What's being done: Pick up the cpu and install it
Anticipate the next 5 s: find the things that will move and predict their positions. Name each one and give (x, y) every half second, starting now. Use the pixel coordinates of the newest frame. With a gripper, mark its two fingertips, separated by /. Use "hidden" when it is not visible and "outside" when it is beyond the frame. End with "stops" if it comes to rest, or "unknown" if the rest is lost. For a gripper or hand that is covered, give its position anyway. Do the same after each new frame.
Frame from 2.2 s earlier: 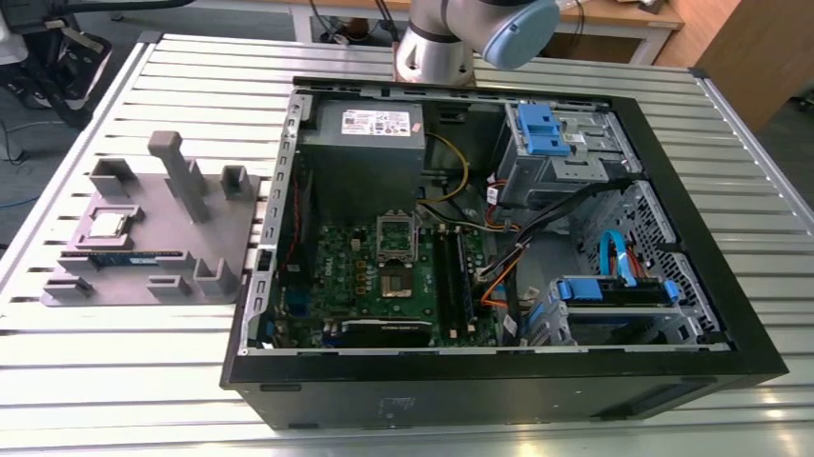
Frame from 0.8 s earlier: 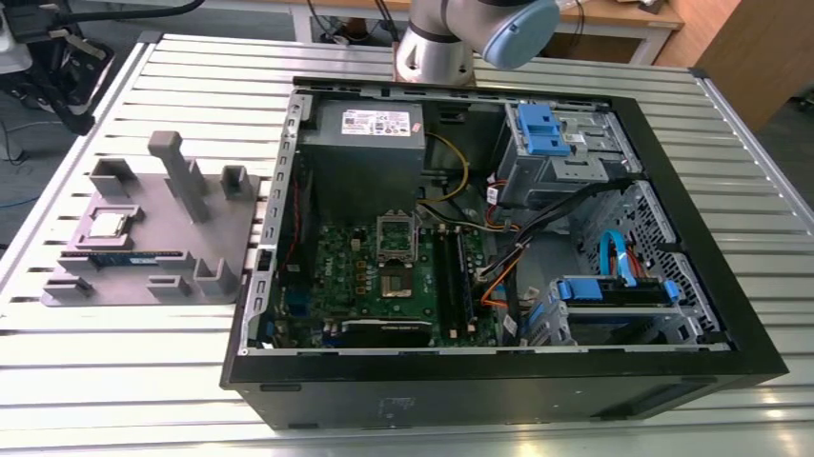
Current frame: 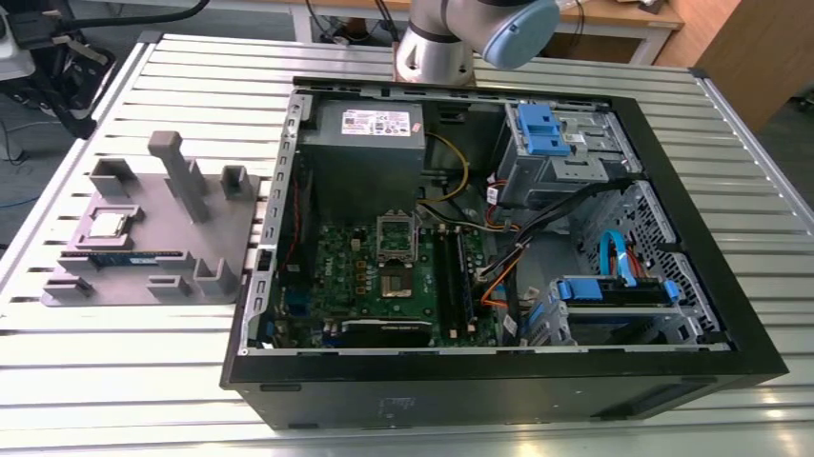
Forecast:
gripper: (95, 146)/(94, 146) (95, 149)/(95, 149) (95, 152)/(94, 152) (93, 155)/(93, 155) (91, 158)/(90, 158) (89, 161)/(89, 161) (89, 165)/(88, 164) (88, 169)/(88, 169) (87, 172)/(87, 172) stops

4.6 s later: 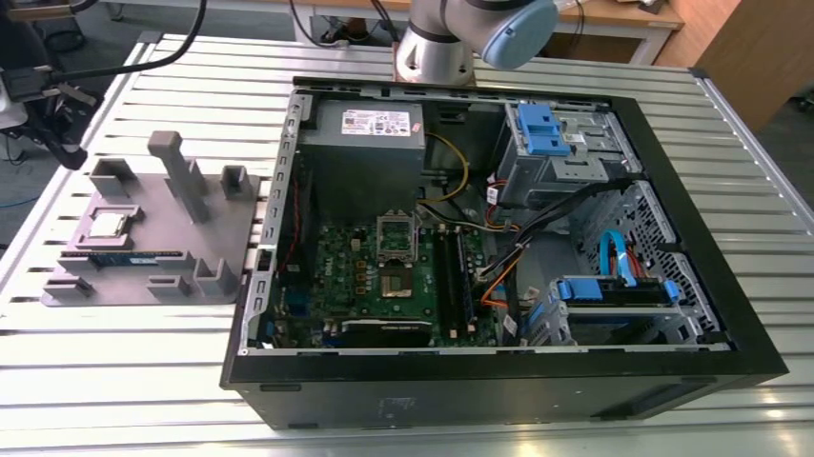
gripper: (87, 176)/(87, 176) (87, 179)/(86, 179) (85, 181)/(85, 181) (84, 183)/(84, 183) (82, 185)/(82, 185) (83, 188)/(82, 188) (83, 189)/(82, 189) (84, 190)/(83, 190) (85, 192)/(85, 192) stops

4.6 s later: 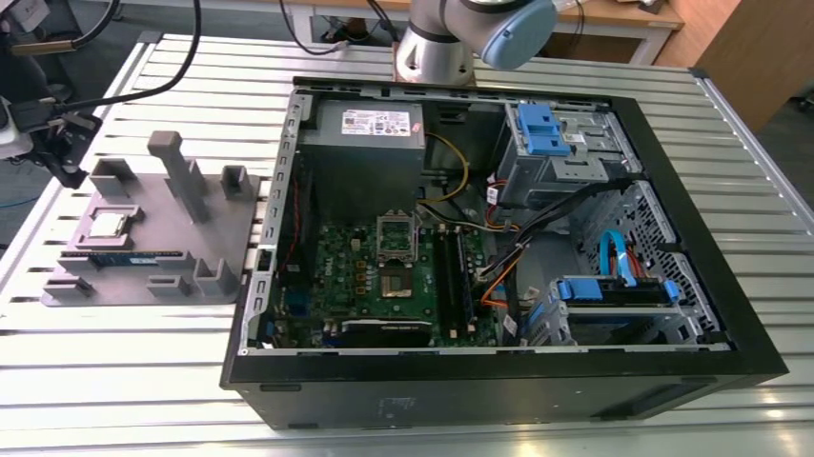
gripper: (87, 195)/(86, 195) (88, 195)/(87, 195) (88, 196)/(87, 196) (89, 199)/(89, 199) (91, 202)/(91, 202) (95, 206)/(94, 206) (97, 209)/(97, 209) (99, 211)/(99, 211) (102, 214)/(101, 214) stops

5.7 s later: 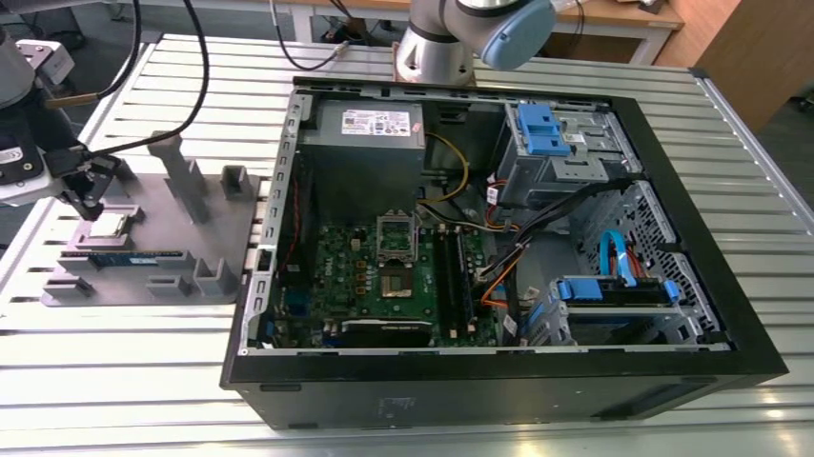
gripper: (105, 226)/(105, 226) (110, 227)/(109, 227) (113, 228)/(112, 228) (112, 230)/(112, 230) (113, 232)/(113, 232) (114, 232)/(113, 232) (114, 232)/(114, 232) (115, 233)/(115, 233) stops

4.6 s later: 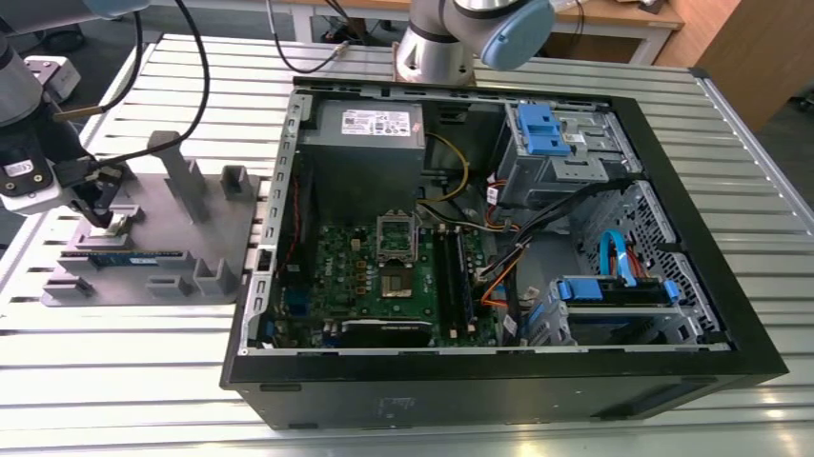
gripper: (116, 233)/(116, 233) (121, 233)/(111, 233) (130, 233)/(101, 233) (134, 232)/(95, 232) stops

